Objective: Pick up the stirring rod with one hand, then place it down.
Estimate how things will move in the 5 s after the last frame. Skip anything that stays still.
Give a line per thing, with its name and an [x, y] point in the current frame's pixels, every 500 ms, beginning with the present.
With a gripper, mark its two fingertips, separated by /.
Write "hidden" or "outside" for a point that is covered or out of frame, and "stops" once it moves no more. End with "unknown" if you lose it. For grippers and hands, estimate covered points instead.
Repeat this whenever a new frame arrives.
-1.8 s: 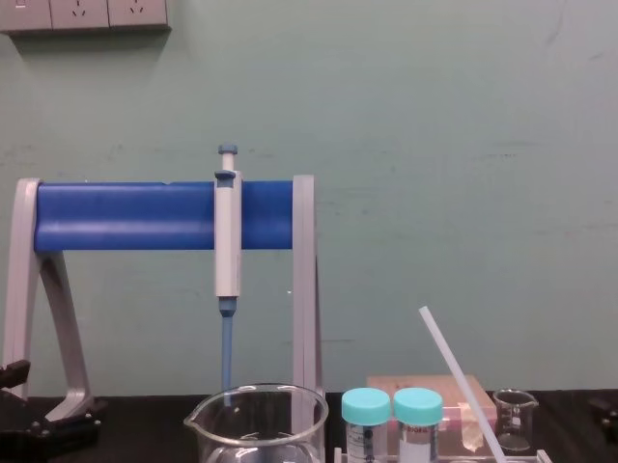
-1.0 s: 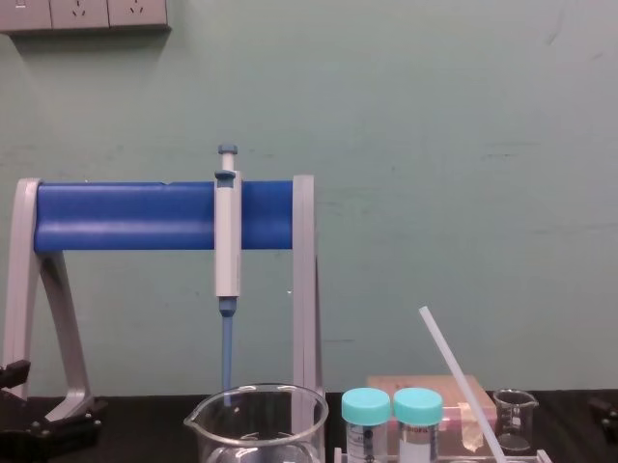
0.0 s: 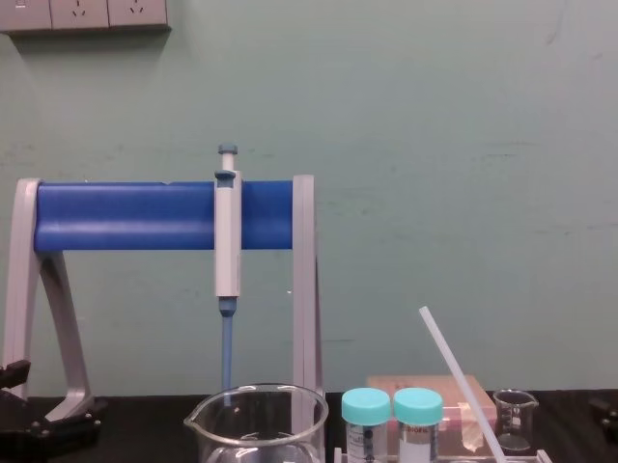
right black gripper: [595, 409]/[616, 388] [595, 409]/[616, 388] [595, 409]/[616, 388] [584, 361]/[616, 342] [544, 329]/[595, 310] [486, 342]/[546, 319] [459, 365]/[517, 337] [445, 378]/[501, 347] [435, 378]/[491, 347] [424, 377]/[480, 346] [433, 372]/[471, 350]

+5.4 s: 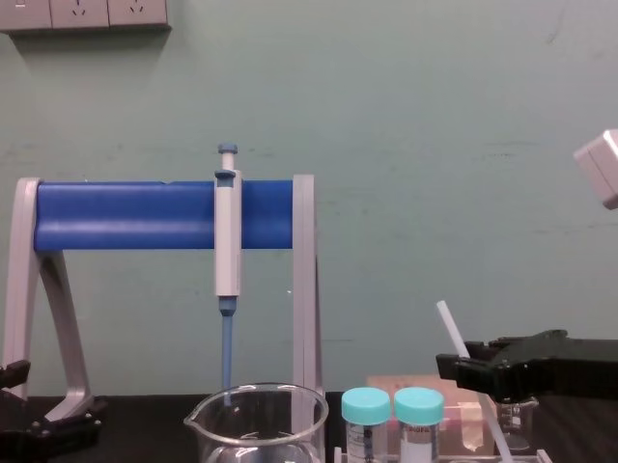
white stirring rod: [496, 431] [499, 420] [499, 406] [494, 375] [506, 277] [525, 216] [528, 211] [526, 219] [522, 225] [518, 228] [515, 232]
right black gripper: [442, 367]/[463, 353] [450, 352]/[461, 345] [454, 334]/[462, 329] [452, 301]/[461, 297] [470, 204]/[479, 200] [493, 145]/[503, 141] [497, 141]/[508, 137] [494, 149]/[505, 146] [490, 154]/[501, 151] [486, 157]/[496, 154] [482, 161]/[492, 158]

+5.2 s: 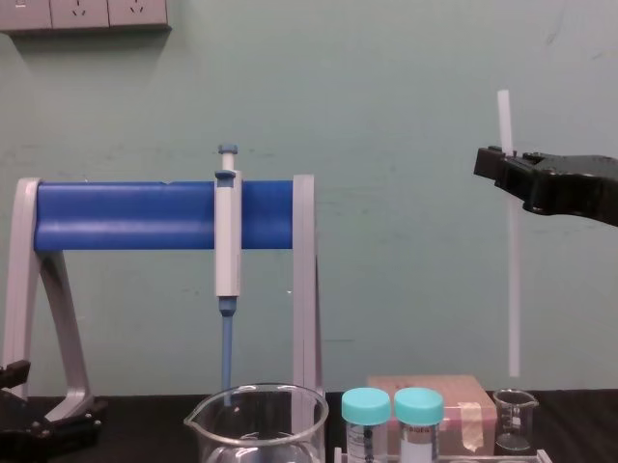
white stirring rod: [513, 233] [513, 269] [513, 305] [506, 328] [501, 350] [499, 376] [496, 390] [500, 401] [506, 408] [507, 414] [505, 418]
right black gripper: [480, 162]/[490, 159] [478, 197]/[488, 194] [476, 233]/[486, 228] [469, 254]/[479, 250] [463, 276]/[473, 272] [462, 301]/[471, 297] [458, 316]/[467, 312] [461, 327]/[470, 322] [466, 334]/[476, 329] [467, 340]/[476, 336] [463, 341]/[478, 335]

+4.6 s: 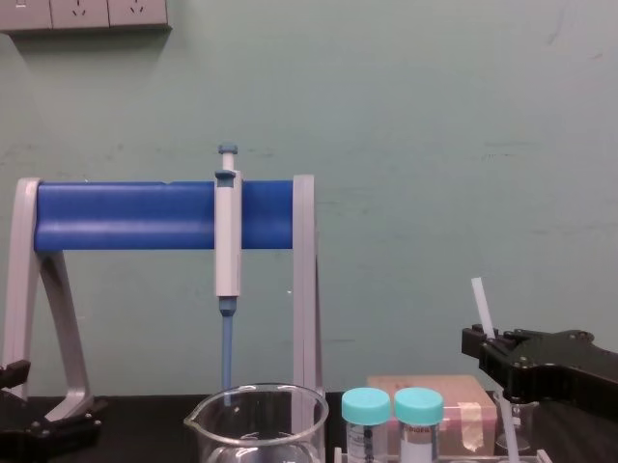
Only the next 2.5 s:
white stirring rod: [507, 416] [503, 422] [497, 433] stops
right black gripper: [466, 341]/[476, 338] [459, 342]/[480, 334] [452, 330]/[496, 315] [463, 296]/[524, 277] [491, 311]/[561, 292] [530, 359]/[604, 342]

